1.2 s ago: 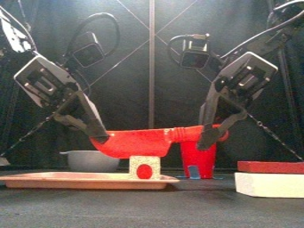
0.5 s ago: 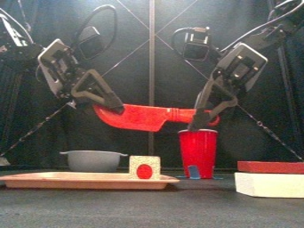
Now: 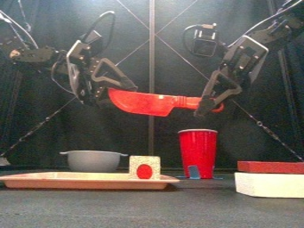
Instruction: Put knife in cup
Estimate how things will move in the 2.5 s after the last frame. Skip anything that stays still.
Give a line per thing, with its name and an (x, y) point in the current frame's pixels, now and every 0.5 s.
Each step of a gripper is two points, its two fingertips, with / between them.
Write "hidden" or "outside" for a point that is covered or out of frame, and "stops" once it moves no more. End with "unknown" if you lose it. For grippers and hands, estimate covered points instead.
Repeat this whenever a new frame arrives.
red plastic knife: (161, 103) (174, 87) (191, 89) (209, 102) (216, 114) (212, 130)
left gripper: (137, 89)/(126, 105) (127, 84)/(130, 103) (120, 87)/(115, 97) (115, 85)/(111, 95) (113, 85)/(109, 95) (112, 85)/(109, 96)
right gripper: (197, 117)/(196, 113) (209, 90)/(207, 88) (218, 78)/(214, 76) (233, 86)/(229, 84) (238, 96)/(233, 93) (237, 99)/(230, 97)

